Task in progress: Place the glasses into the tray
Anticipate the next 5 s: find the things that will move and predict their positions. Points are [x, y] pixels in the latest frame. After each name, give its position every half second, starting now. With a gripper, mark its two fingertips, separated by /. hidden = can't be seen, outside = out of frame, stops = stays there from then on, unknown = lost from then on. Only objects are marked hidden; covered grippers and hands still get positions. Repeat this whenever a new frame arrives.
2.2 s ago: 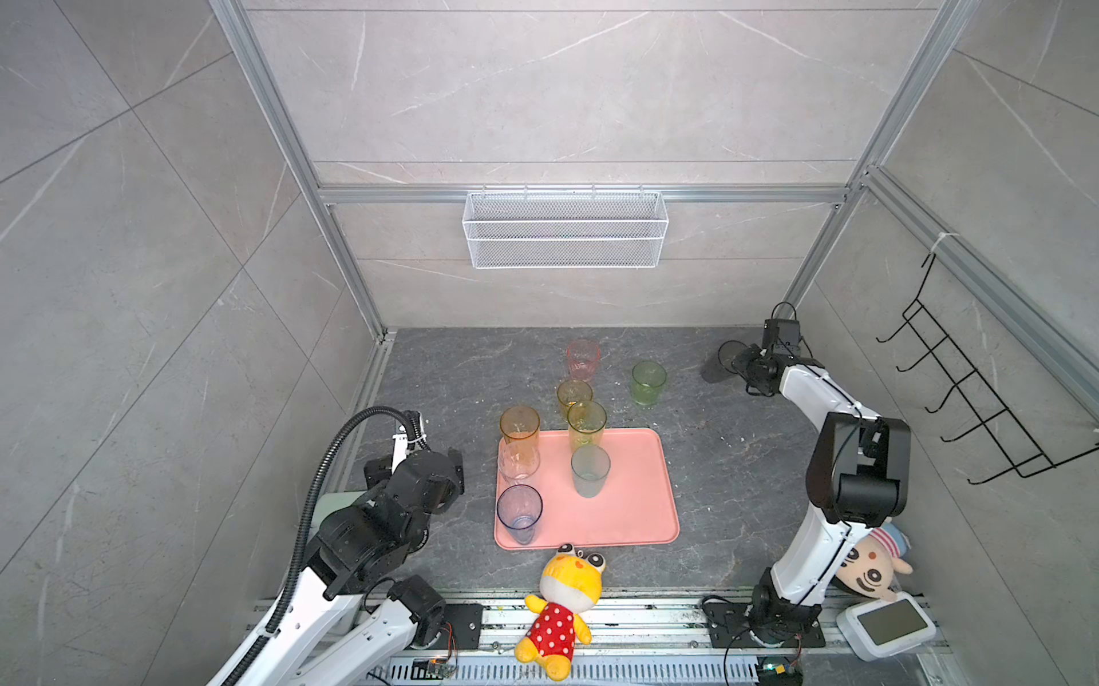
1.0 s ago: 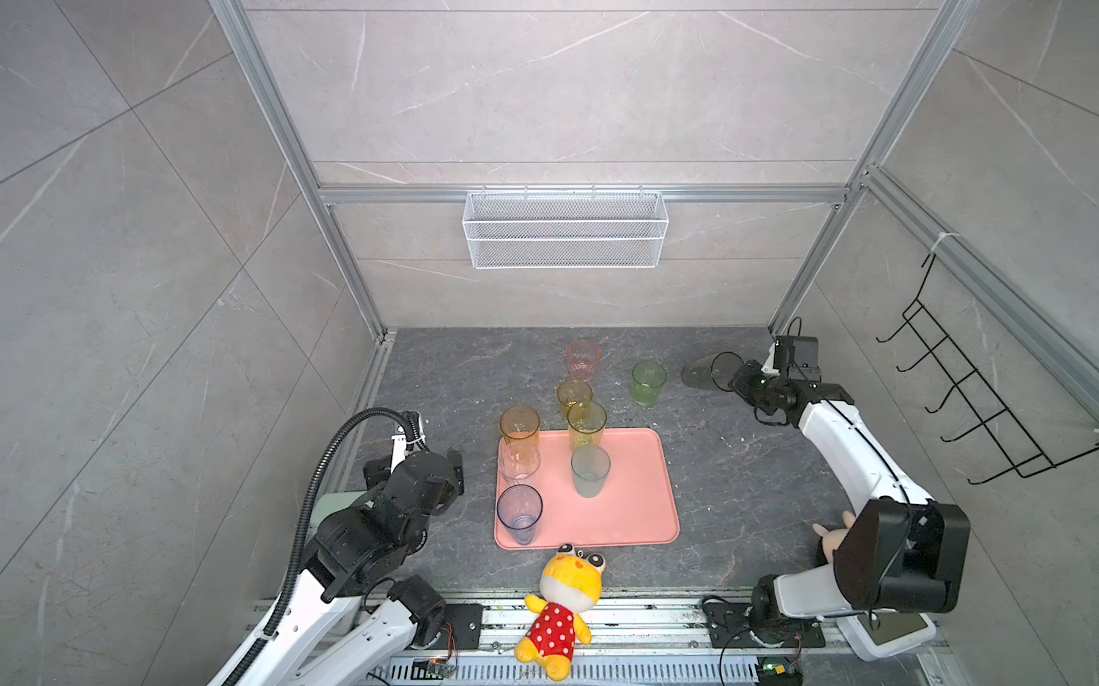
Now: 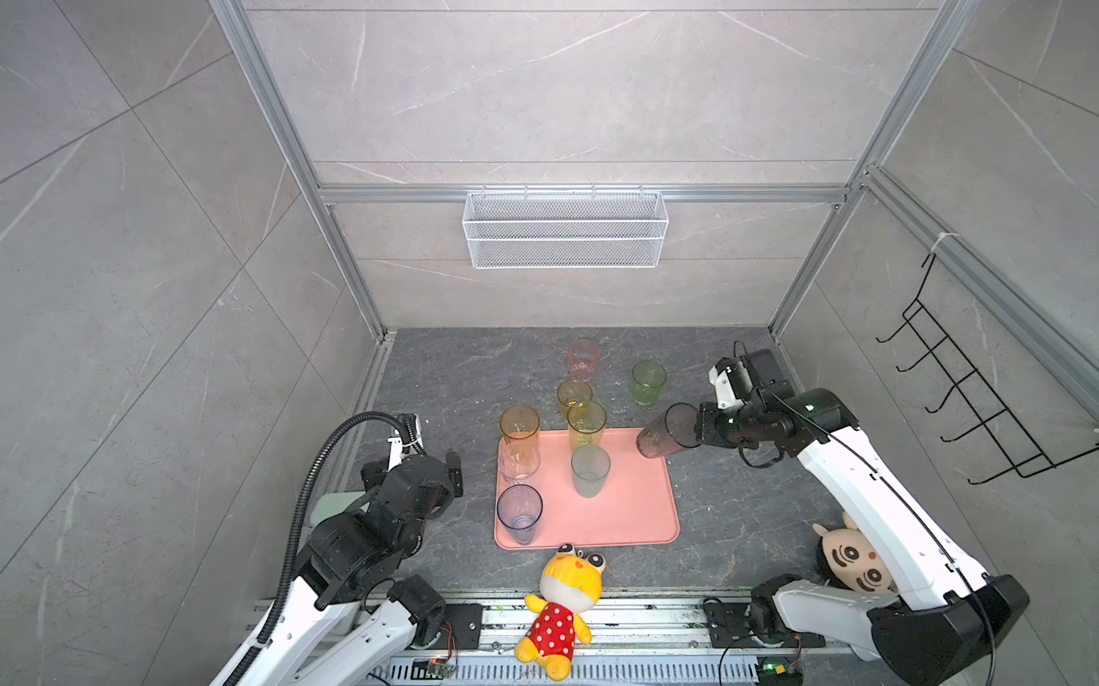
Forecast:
dark grey glass: [670, 430] [660, 465] [644, 491] [621, 506] [605, 511] stops
robot's right gripper: [697, 429]/[699, 429] [689, 458]/[692, 458] [665, 490]/[667, 489] [634, 502]/[636, 501] [620, 501]/[623, 500] [615, 500]/[617, 499] [615, 503]/[617, 502] [612, 503]/[618, 500] [609, 499]/[622, 494] [609, 481]/[626, 476] [622, 411]/[641, 408]

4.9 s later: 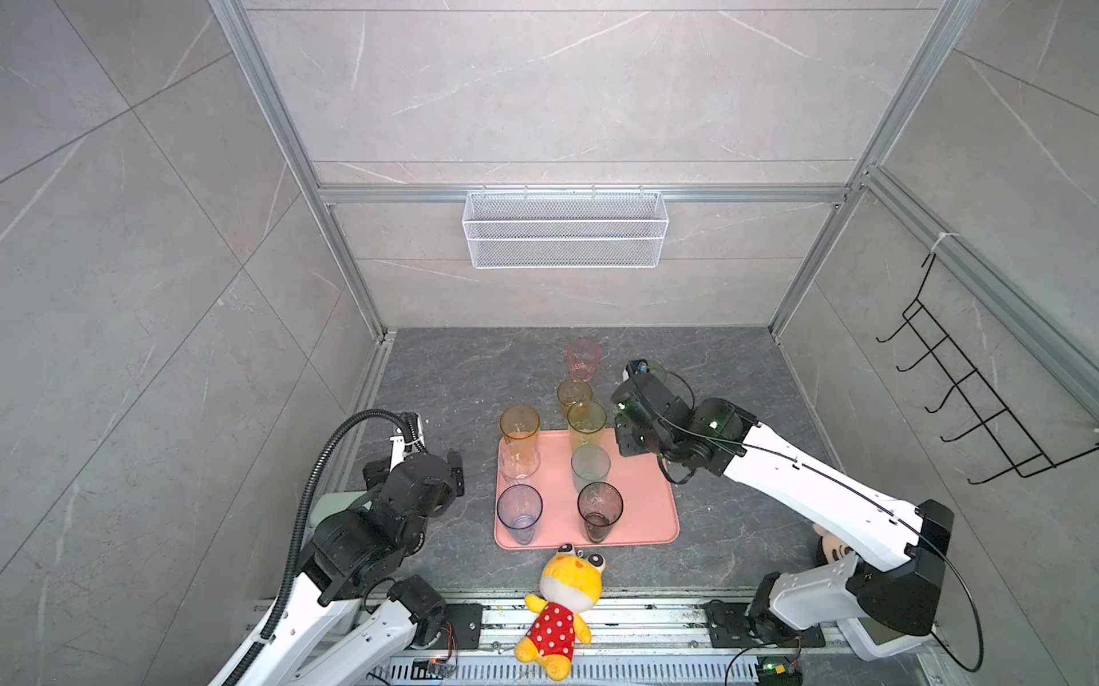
pink glass: [582, 358] [582, 358] [582, 358] [582, 358] [582, 358] [582, 358] [582, 358] [581, 356] [581, 354] [592, 355] [606, 357]
robot's right gripper: [620, 426]/[638, 423] [618, 372]/[636, 372] [606, 343]/[624, 345] [593, 341]/[610, 345] [588, 348]/[605, 351] [590, 353]/[602, 355] [592, 353]/[598, 355] [593, 355]/[595, 355] [596, 352]/[597, 352] [609, 350]/[611, 350] [629, 353]/[630, 354]

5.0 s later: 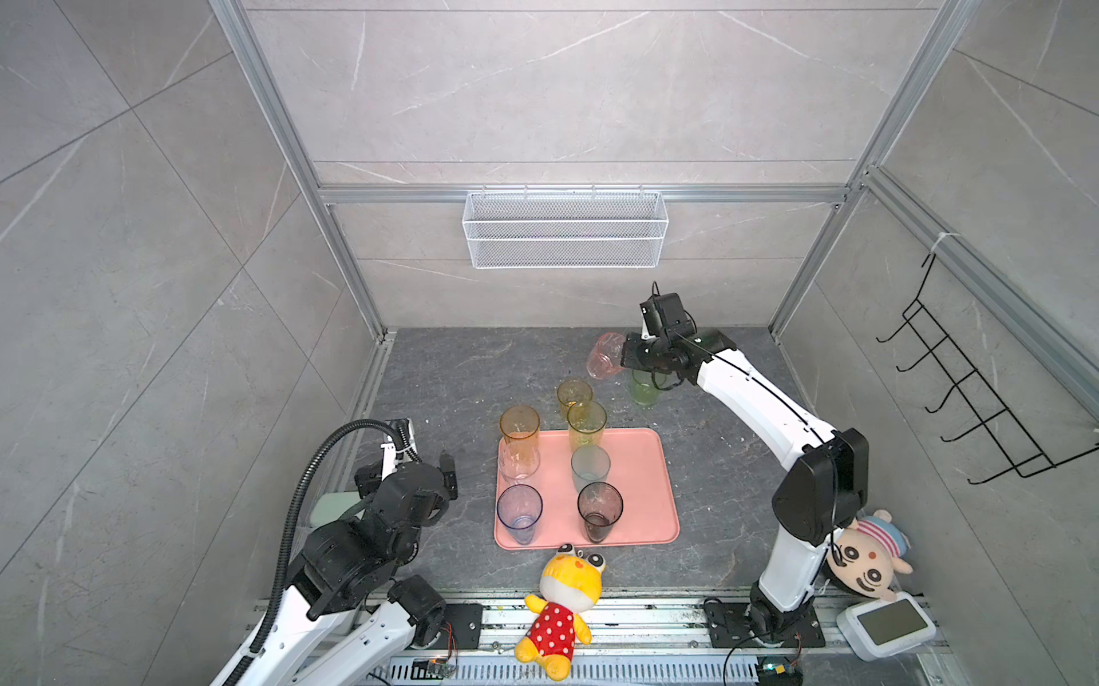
pink glass: [606, 357] [623, 376] [633, 400] [639, 421] [639, 426] stops
robot's right gripper: [629, 353]/[630, 353] [646, 375]/[647, 376] [657, 397]/[658, 397] [661, 418]/[662, 418] [660, 423]/[662, 423] [659, 426]/[661, 426] [657, 428]/[661, 428] [652, 424]/[665, 425] [647, 401]/[663, 403] [635, 384]/[652, 387] [609, 376]/[626, 377]

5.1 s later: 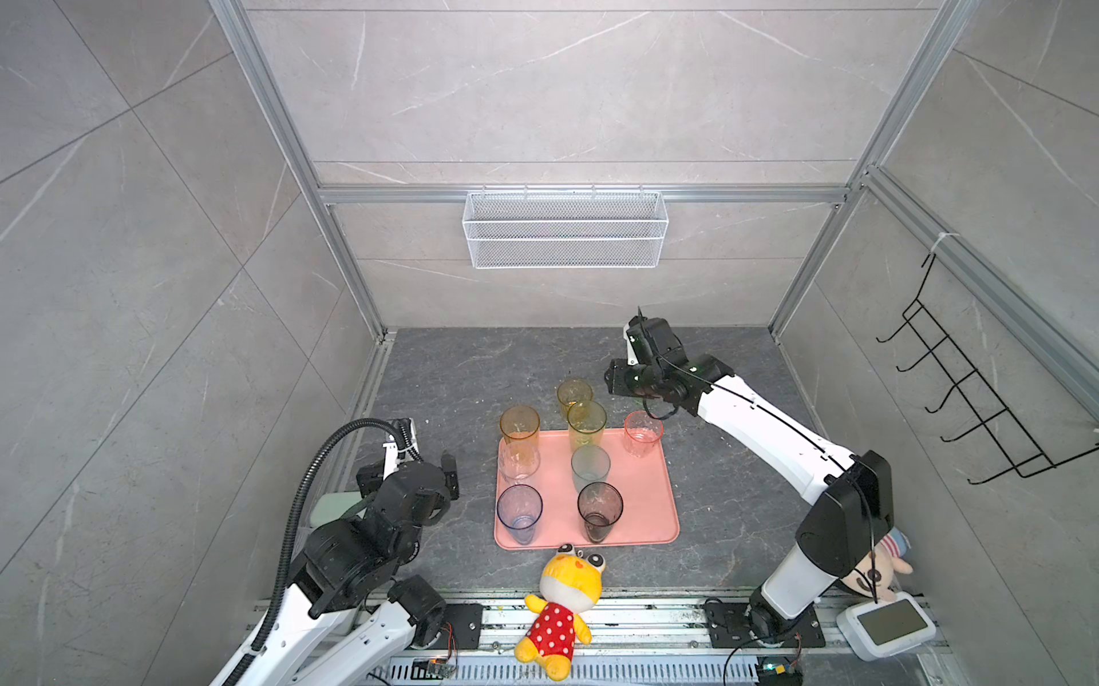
short amber glass: [574, 400] [574, 400] [574, 400] [574, 400] [574, 400] [572, 400] [572, 399] [579, 385] [597, 365] [620, 370] [639, 396]
robot's right gripper: [605, 376]/[622, 377] [592, 376]/[610, 377] [584, 382]/[601, 383] [580, 390]/[597, 391] [579, 393]/[594, 393] [582, 393]/[590, 394] [586, 393]/[588, 393] [595, 382]/[597, 382] [616, 356]/[617, 356] [643, 359]/[644, 359] [665, 385]/[667, 385]

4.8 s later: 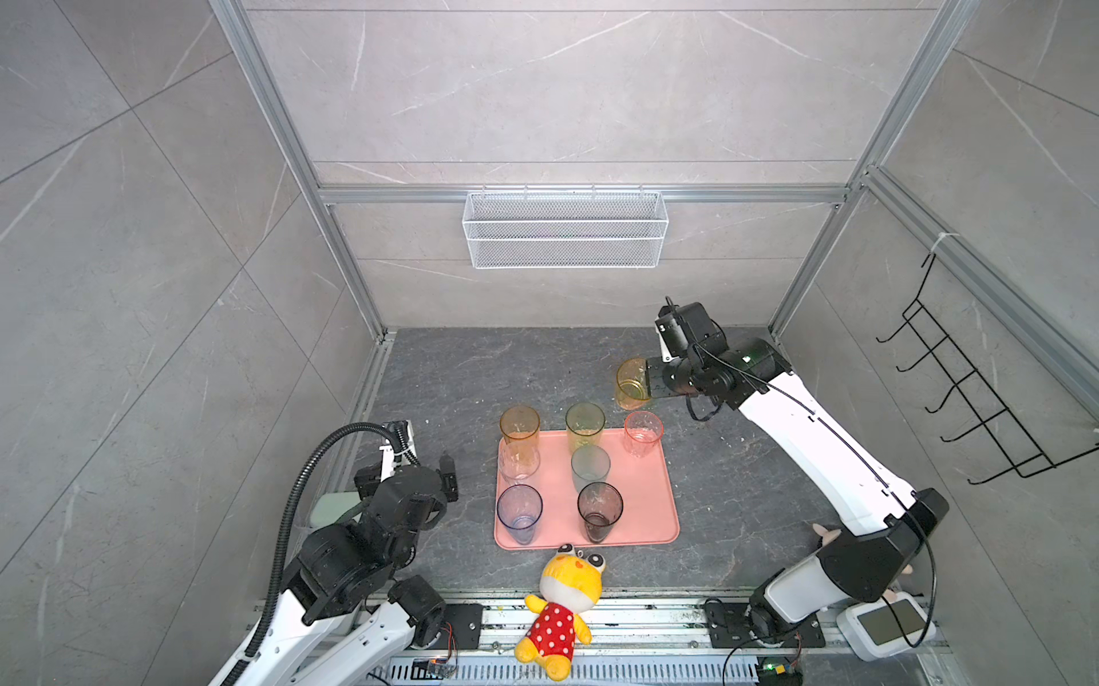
short amber glass: [634, 382] [647, 416] [651, 446] [650, 469] stops
robot's right gripper: [657, 375]/[659, 375] [674, 403]/[676, 403] [675, 448]/[677, 448] [668, 462]/[670, 461] [665, 466]/[667, 465] [667, 465]/[668, 465] [666, 462]/[667, 461] [666, 460]/[668, 460] [660, 461]/[675, 460] [661, 443]/[683, 443] [669, 420]/[698, 421]

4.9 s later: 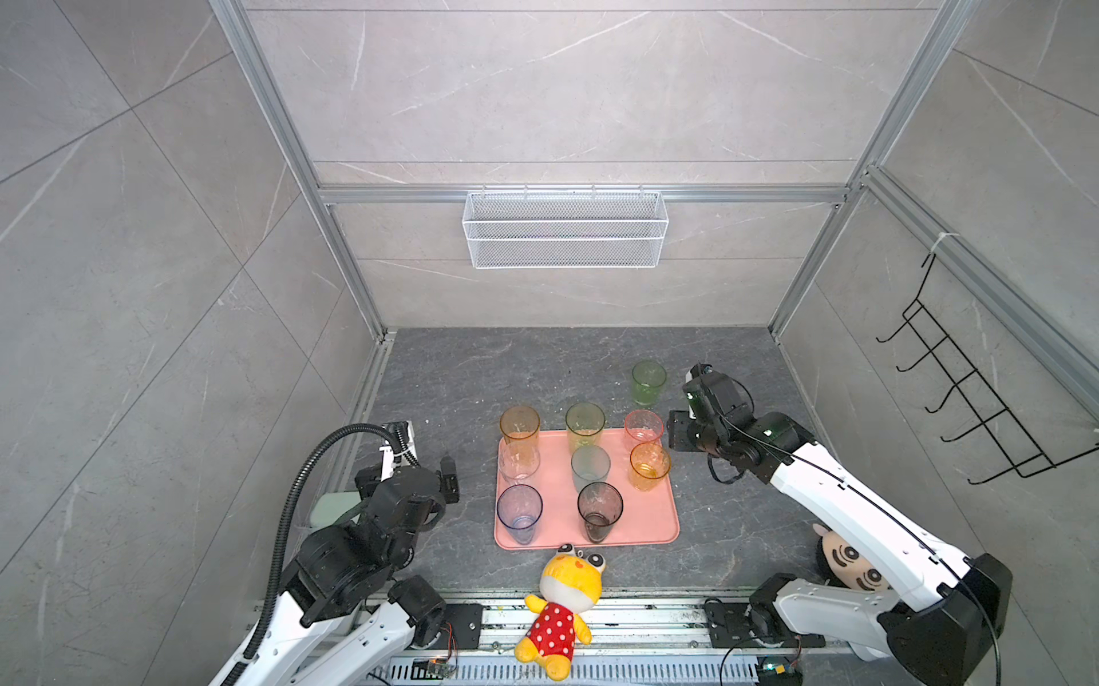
green glass: [647, 382] [647, 382] [647, 382] [647, 382] [647, 382] [648, 383] [649, 384] [646, 382] [655, 363] [664, 364] [670, 395]
robot's right gripper: [668, 425]/[694, 425] [666, 390]/[699, 395] [661, 373]/[692, 381] [651, 368]/[679, 377] [650, 370]/[675, 379] [650, 378]/[670, 386] [651, 383]/[663, 388] [654, 381]/[660, 383] [661, 372]/[664, 373] [683, 357]/[686, 358] [698, 381]/[700, 381]

